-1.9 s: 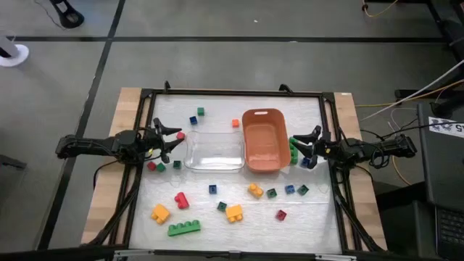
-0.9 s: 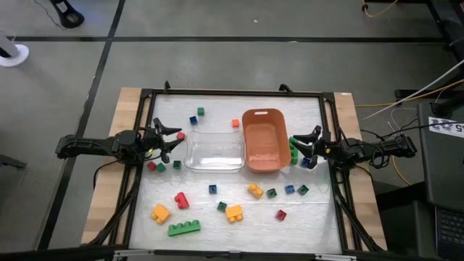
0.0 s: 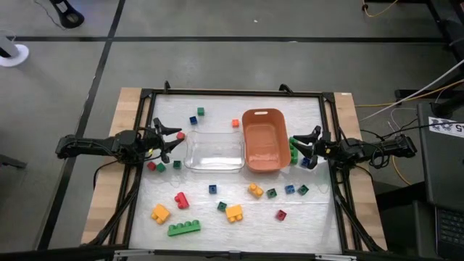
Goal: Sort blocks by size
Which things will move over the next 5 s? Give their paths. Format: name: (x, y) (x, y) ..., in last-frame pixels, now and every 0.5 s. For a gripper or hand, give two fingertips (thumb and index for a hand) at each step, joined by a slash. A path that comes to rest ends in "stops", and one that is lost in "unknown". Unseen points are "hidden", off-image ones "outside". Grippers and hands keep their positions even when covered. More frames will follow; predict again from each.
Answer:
robot's left gripper: (182, 130)/(184, 138) (173, 115)/(178, 123) (164, 110)/(169, 113) (171, 118)/(176, 122) (173, 123)/(178, 127) (178, 119)/(182, 123) (180, 116)/(183, 125) (176, 124)/(175, 134) (180, 129)/(177, 139) (184, 132)/(181, 141) (182, 133)/(181, 138)

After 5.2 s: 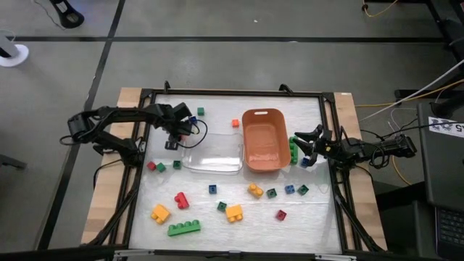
small red cube: (182, 136) (186, 135) (189, 133) (200, 145) (209, 149) (215, 151) stops
robot's left gripper: (182, 133)/(180, 138) (181, 127)/(182, 132) (185, 121)/(186, 127) (202, 143)/(202, 148) (209, 148)/(209, 153) (213, 144)/(215, 153) (217, 140)/(219, 149) stops
robot's right gripper: (293, 139)/(295, 134) (293, 139)/(295, 134) (293, 139)/(295, 133) (293, 141)/(294, 135) (297, 141)/(298, 134) (302, 141)/(303, 134) (303, 148)/(305, 142) (305, 163)/(308, 157) (306, 165)/(309, 159) (305, 165)/(308, 159) (304, 165)/(306, 161)

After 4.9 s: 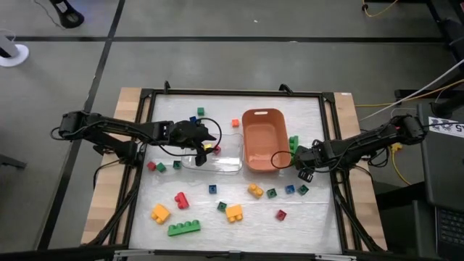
small blue cube: hidden hidden hidden (260, 169) (249, 160) (238, 151) (232, 147) stops
robot's left gripper: (216, 140)/(218, 149) (217, 140)/(218, 149) (217, 139)/(218, 149) (213, 136)/(214, 146) (210, 154)/(209, 165) (212, 180)/(209, 191) (222, 145)/(225, 156) (229, 136)/(233, 146) (225, 143)/(227, 153) (226, 139)/(229, 149) (228, 139)/(231, 149)
robot's right gripper: (304, 165)/(306, 160) (304, 173)/(305, 169) (297, 189)/(296, 185) (252, 171)/(251, 166) (234, 158)/(234, 152) (229, 154)/(229, 144) stops

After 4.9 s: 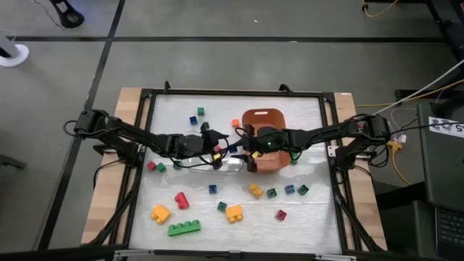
small blue cube: (212, 189) (212, 189) (212, 189) (212, 189) (212, 189) (212, 189) (212, 189) (212, 188) (214, 189) (220, 187) (224, 166)
robot's left gripper: (229, 137)/(232, 147) (224, 142)/(226, 152) (227, 136)/(230, 146) (225, 141)/(228, 151) (220, 175)/(219, 186) (212, 191)/(211, 201) (212, 185)/(213, 195) (212, 185)/(213, 194) (214, 184)/(215, 190) (221, 193)/(222, 196) (227, 161)/(227, 165)
robot's right gripper: (231, 156)/(231, 146) (231, 156)/(231, 146) (230, 156)/(230, 146) (230, 156)/(229, 147) (235, 155)/(234, 144) (242, 150)/(241, 139) (243, 150)/(242, 139) (243, 151)/(242, 140) (245, 156)/(242, 145) (259, 177)/(254, 167) (273, 195)/(269, 185)

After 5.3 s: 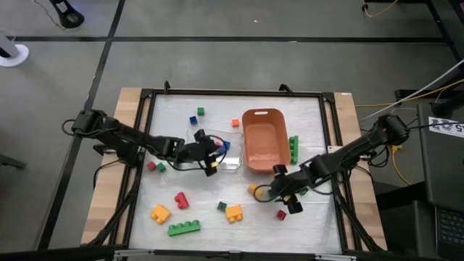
small green cube: (271, 193) hidden hidden hidden hidden hidden hidden hidden hidden hidden (245, 169)
brown plastic bin: (266, 140) (273, 141) stops
robot's left gripper: (222, 148)/(223, 154) (221, 147)/(224, 156) (221, 148)/(224, 157) (221, 148)/(224, 157) (221, 148)/(224, 157) (221, 149)/(224, 157) (221, 152)/(223, 161) (219, 153)/(222, 161) (219, 153)/(221, 162) (219, 150)/(221, 159) (210, 148)/(211, 158)
robot's right gripper: (275, 201)/(271, 191) (274, 200)/(272, 191) (274, 200)/(272, 190) (274, 198)/(272, 188) (272, 201)/(273, 191) (269, 197)/(275, 191) (268, 197)/(275, 194) (266, 193)/(274, 191) (265, 195)/(269, 194) (264, 198)/(268, 196) (234, 160)/(238, 156)

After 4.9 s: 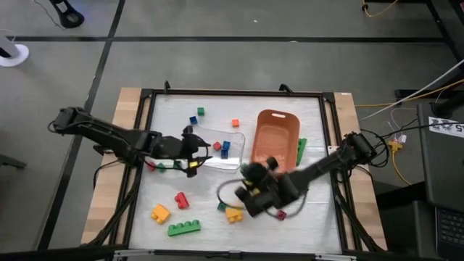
small green cube: (245, 169) hidden (233, 167) hidden (233, 169) (233, 169) (233, 169) (233, 169) hidden (233, 169) (233, 169)
large red block: (181, 200) (181, 200) (181, 200) (181, 200) (181, 201) (183, 203) (197, 198) (228, 176) (258, 153) (265, 162) (269, 163)
human hand: outside outside outside outside outside (107, 10)/(112, 13) (78, 82)/(85, 83) outside outside outside outside
robot's left gripper: (211, 146)/(212, 156) (204, 156)/(203, 167) (186, 176)/(184, 185) (185, 190)/(179, 199) (187, 195)/(180, 203) (184, 200)/(180, 204) (197, 204)/(196, 204) (229, 175)/(229, 175) (262, 150)/(262, 151) (263, 148)/(262, 156) (233, 150)/(232, 158)
robot's right gripper: (241, 168)/(245, 164) (224, 148)/(228, 143) (223, 146)/(227, 140) (223, 161)/(226, 154) (226, 184)/(227, 176) (232, 205)/(232, 196) (244, 217)/(244, 208) (259, 219)/(261, 211) (261, 220)/(263, 212) (258, 214)/(262, 206) (258, 201)/(263, 195)

